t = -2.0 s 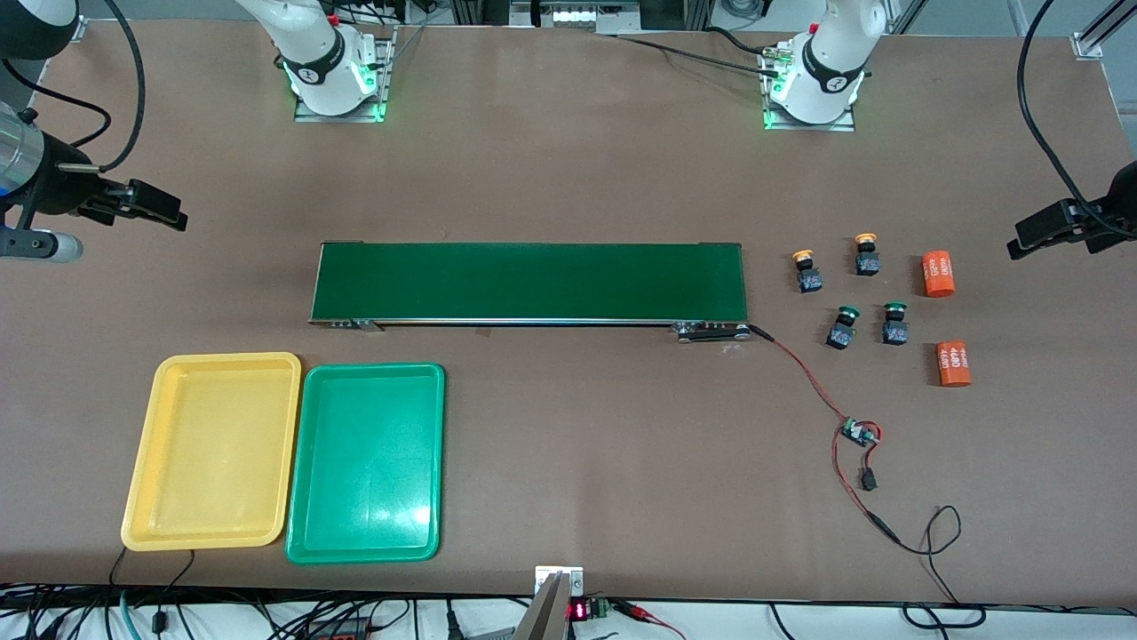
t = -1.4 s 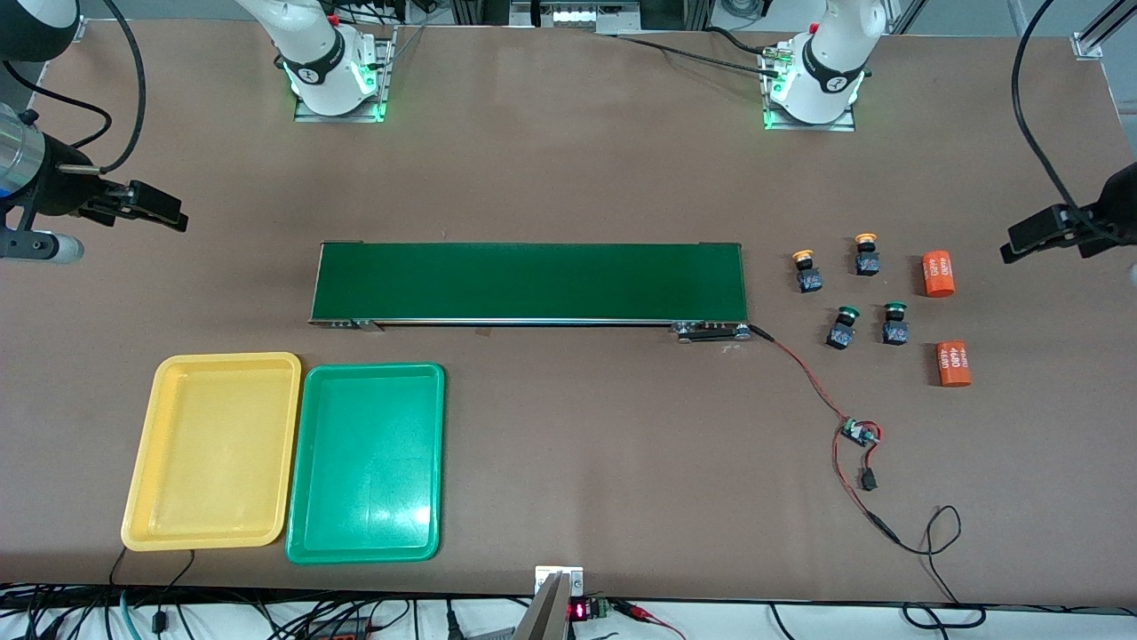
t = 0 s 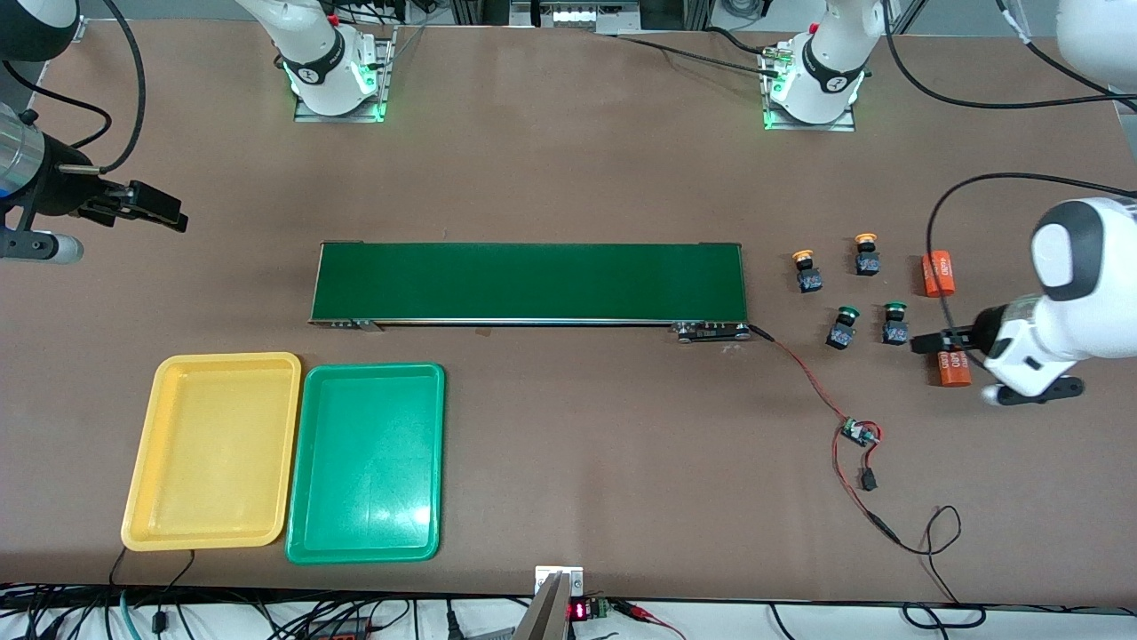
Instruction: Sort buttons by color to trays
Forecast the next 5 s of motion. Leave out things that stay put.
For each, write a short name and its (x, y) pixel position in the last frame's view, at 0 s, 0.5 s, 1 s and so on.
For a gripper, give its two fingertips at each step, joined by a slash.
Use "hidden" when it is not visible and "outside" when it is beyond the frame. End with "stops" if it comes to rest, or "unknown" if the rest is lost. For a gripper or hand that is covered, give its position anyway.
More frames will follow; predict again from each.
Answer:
orange cylinder: (954, 363) (954, 363) (954, 363) (954, 363) (959, 374) (866, 350) hidden (699, 284) (684, 279) (673, 274) (663, 274)
robot's left gripper: (913, 346)/(963, 339) (952, 347)/(1001, 338) (937, 353)/(982, 347) (931, 357)/(977, 359) (940, 363)/(965, 365) (891, 346)/(918, 359) (768, 289)/(782, 312) (707, 272)/(706, 297) (695, 272)/(692, 296) (683, 264)/(680, 289) (743, 271)/(748, 321)

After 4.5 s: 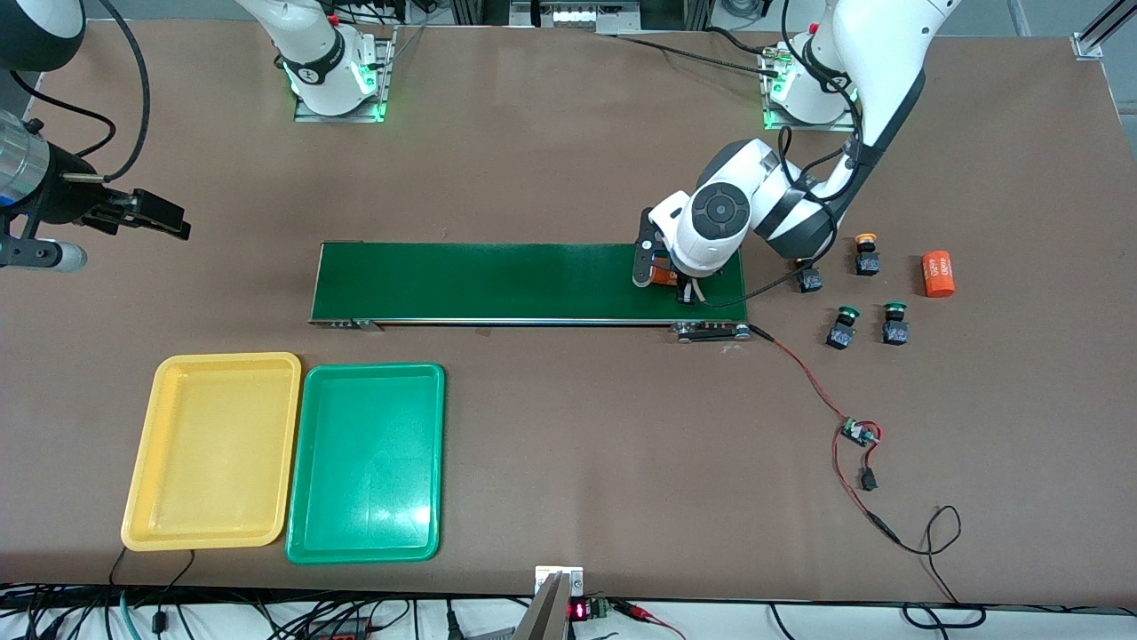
orange cylinder: (673, 274) (663, 274) (653, 274) (641, 277) (630, 277) (619, 277) (608, 277) (596, 277) (584, 277) (574, 277) (562, 277)
orange cylinder: (938, 272) (938, 272) (938, 272) (938, 272) (938, 272) (938, 272) (949, 280) (959, 288) hidden (753, 290) (720, 280)
robot's left gripper: (683, 264)/(680, 289) (745, 272)/(751, 322) (891, 301)/(927, 344) (909, 301)/(958, 318) (928, 283)/(974, 291) (920, 270)/(963, 276) (919, 273)/(955, 278) (938, 280)/(962, 285) (891, 297)/(915, 314) (763, 283)/(773, 308) (710, 264)/(710, 289)

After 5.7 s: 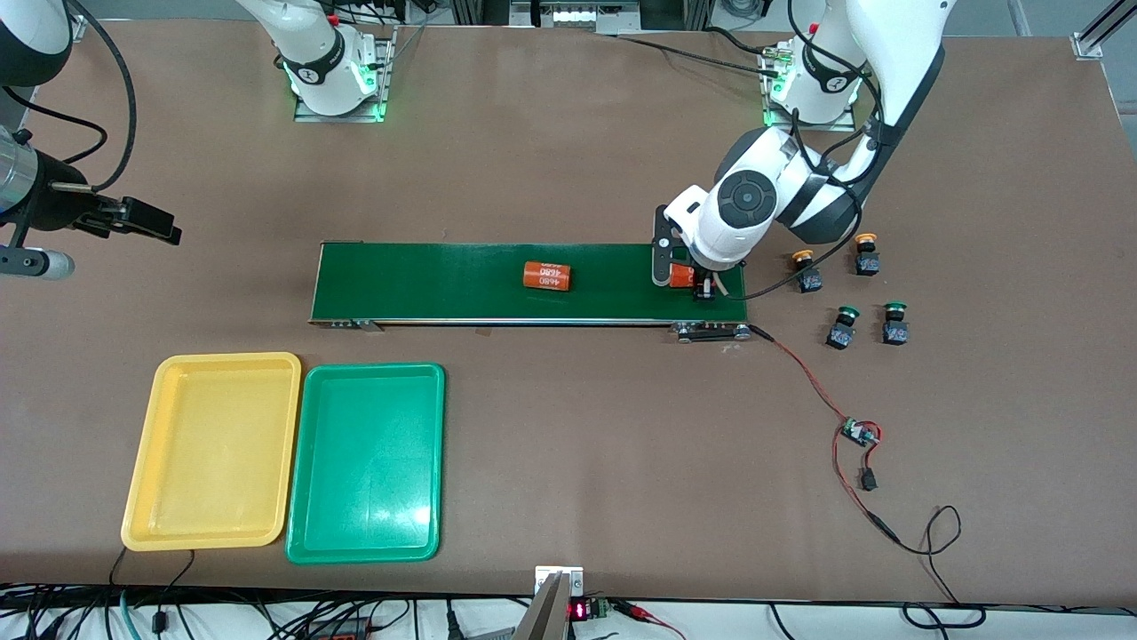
orange cylinder: (545, 276) (534, 276) (524, 276) (512, 276) (501, 276) (490, 276) (478, 276) (467, 276) (456, 276) (444, 276) (434, 276)
orange cylinder: (689, 276) (681, 274) (669, 274) (658, 274) (648, 274) (637, 274) (624, 274) (612, 274) (601, 274) (590, 274) (580, 274)
green push button: (842, 327) (842, 327) hidden (842, 327) (842, 327) (836, 326) (802, 322) (765, 308) (728, 293) (696, 281) (685, 281)
robot's left gripper: (695, 257)/(695, 291) (777, 291)/(794, 339) (824, 308)/(867, 338) (829, 321)/(875, 340) (818, 324)/(858, 338) (827, 330)/(846, 337) (794, 333)/(815, 340) (704, 297)/(725, 300) (696, 287)/(717, 290) (691, 292)/(736, 298) (814, 332)/(861, 327)
robot's right gripper: (111, 232)/(175, 238) (116, 236)/(180, 241) (119, 239)/(183, 241) (135, 229)/(197, 230) (181, 190)/(238, 194) (252, 198)/(309, 200) (323, 216)/(376, 218) (339, 216)/(391, 217) stops

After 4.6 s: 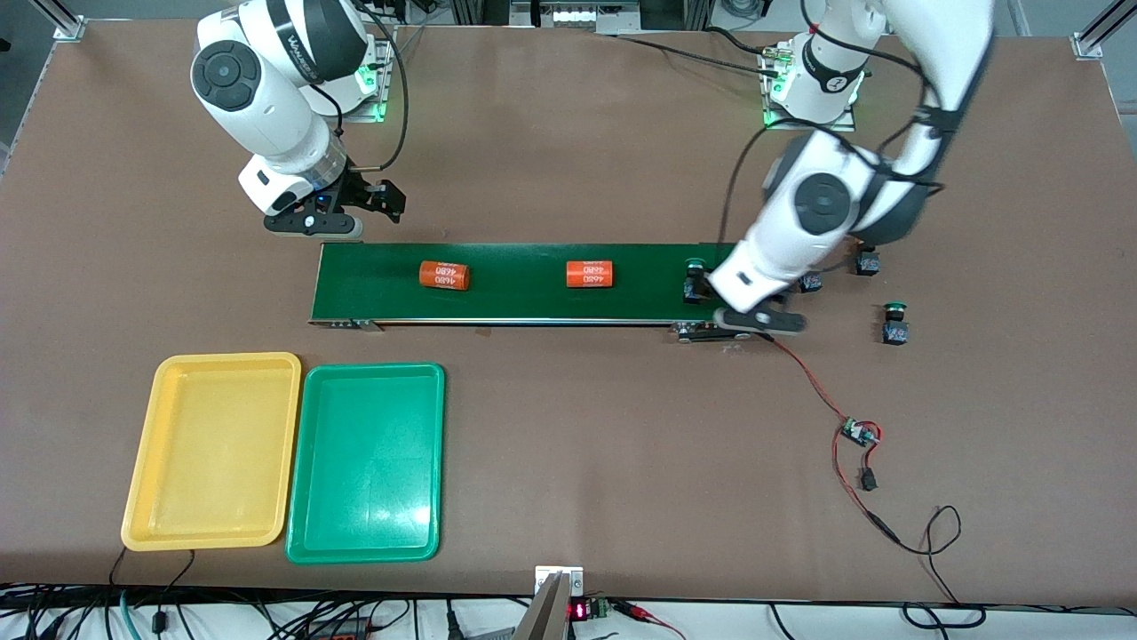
orange cylinder: (442, 276) (432, 276) (422, 276) (412, 275) (402, 274) (392, 274) (380, 274) (369, 274) (359, 274) (349, 274) (338, 274)
orange cylinder: (588, 274) (578, 274) (568, 274) (557, 274) (546, 274) (535, 274) (524, 274) (513, 274) (503, 274) (492, 274) (482, 274)
green push button: (695, 281) (683, 281) (673, 281) (663, 281) (653, 281) (642, 281) (631, 281) (619, 281) (608, 281) (597, 281) (587, 281)
robot's left gripper: (705, 299)/(754, 304) (829, 335)/(876, 328) (881, 334)/(932, 330) (890, 334)/(938, 332) (884, 334)/(931, 332) (872, 334)/(920, 335) (873, 328)/(919, 330) (879, 324)/(902, 325) (882, 328)/(903, 329) (789, 326)/(809, 333) (709, 292)/(729, 300)
robot's right gripper: (342, 217)/(394, 219) (345, 217)/(397, 218) (345, 217)/(397, 219) (353, 227)/(405, 227) (360, 231)/(412, 230) (361, 231)/(412, 230) (370, 233)/(407, 233) (387, 235)/(392, 235) (371, 232)/(405, 231) (360, 229)/(412, 228) (360, 229)/(412, 229)

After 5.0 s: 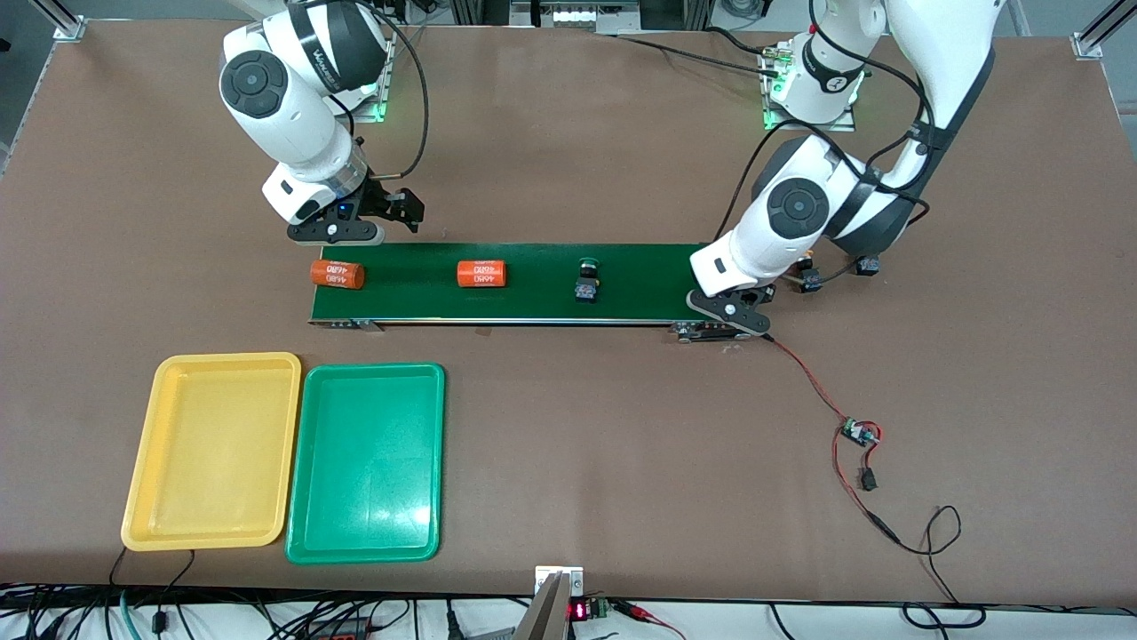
orange cylinder: (338, 274) (328, 271) (317, 266) (294, 257) (283, 258) (282, 258) (282, 258) (282, 258) (282, 258) (282, 258) hidden
orange cylinder: (481, 274) (471, 274) (460, 274) (449, 274) (438, 274) (427, 274) (417, 274) (406, 274) (395, 274) hidden (371, 272)
green push button: (586, 281) (577, 281) (566, 281) (556, 281) (543, 281) (534, 281) (530, 279) (521, 280) (493, 290) (433, 329) (341, 406)
green push button: hidden hidden (698, 283) (689, 283) (679, 283) (667, 283) (657, 283) (646, 283) (635, 283) (625, 283) (614, 283)
yellow push button: (807, 270) (807, 270) (807, 270) (807, 270) (807, 270) (807, 270) (807, 270) (807, 272) (808, 280) (799, 293) hidden
robot's left gripper: (708, 291)/(728, 299) (700, 281)/(718, 289) (691, 283)/(728, 299) (773, 311)/(821, 319) (801, 305)/(845, 304) (794, 288)/(837, 282) (792, 281)/(835, 275) (792, 277)/(829, 272) (798, 276)/(817, 273) (793, 303)/(813, 301) (719, 285)/(740, 288)
robot's right gripper: (360, 229)/(412, 229) (360, 229)/(412, 229) (366, 226)/(417, 227) (399, 230)/(451, 232) (479, 269)/(529, 275) (487, 284)/(536, 292) (490, 284)/(537, 291) (506, 283)/(532, 287) (501, 292)/(521, 294) (418, 342)/(441, 345) (324, 415)/(346, 419)

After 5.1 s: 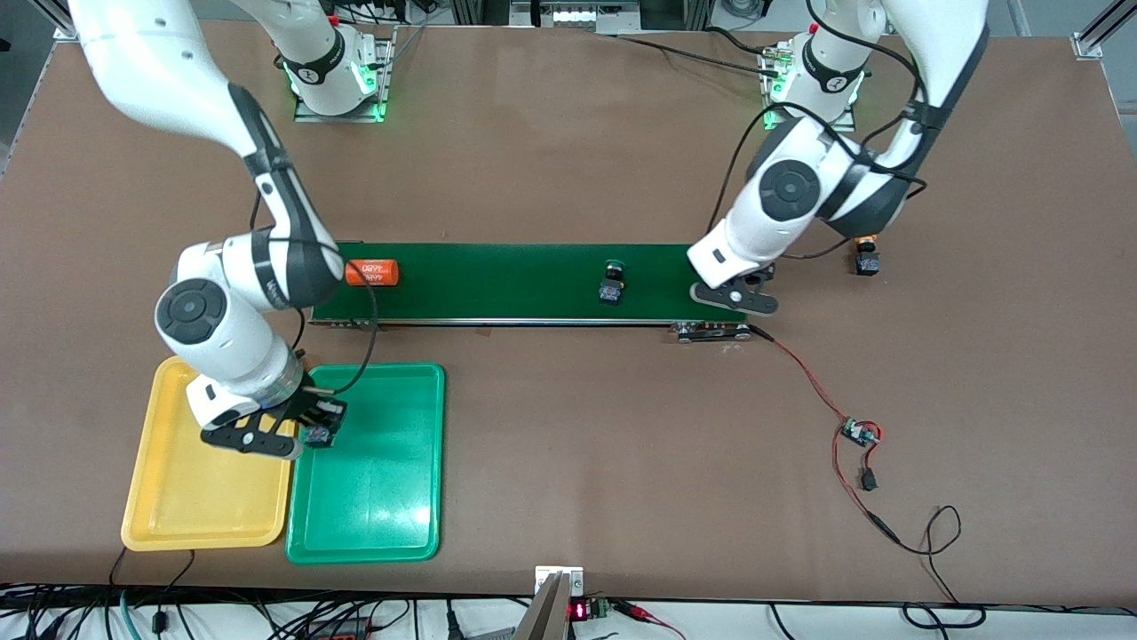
orange cylinder: (371, 272) (363, 272) (353, 272) (343, 272) (333, 272) (318, 272) (298, 288) (276, 309) (264, 323) (262, 330) (260, 336)
green push button: (322, 423) (335, 430) (346, 428) stops
green push button: (611, 283) (601, 283) (589, 283) (579, 283) (569, 283) (559, 283) (549, 283) (538, 283) (528, 281) (519, 278) (509, 275)
yellow push button: hidden hidden hidden (689, 277) (680, 277) (671, 277) (660, 277) (650, 277) (639, 277) (628, 277) (617, 277)
yellow push button: (867, 254) (867, 254) (867, 254) (867, 254) (867, 254) (867, 254) (867, 254) (867, 254) (866, 259) (865, 268) (864, 278)
robot's left gripper: (707, 277)/(728, 282) (697, 270)/(716, 276) (691, 275)/(712, 282) (698, 285)/(746, 298) (778, 294)/(827, 296) (836, 286)/(883, 289) (851, 268)/(895, 269) (842, 256)/(884, 258) (841, 256)/(882, 257) (846, 255)/(878, 255) (857, 265)/(876, 267)
robot's right gripper: (311, 425)/(333, 429) (325, 433)/(345, 436) (321, 429)/(357, 435) (319, 425)/(367, 430) (339, 351)/(391, 355) (394, 287)/(445, 292) (448, 273)/(498, 276) (463, 271)/(511, 278) stops

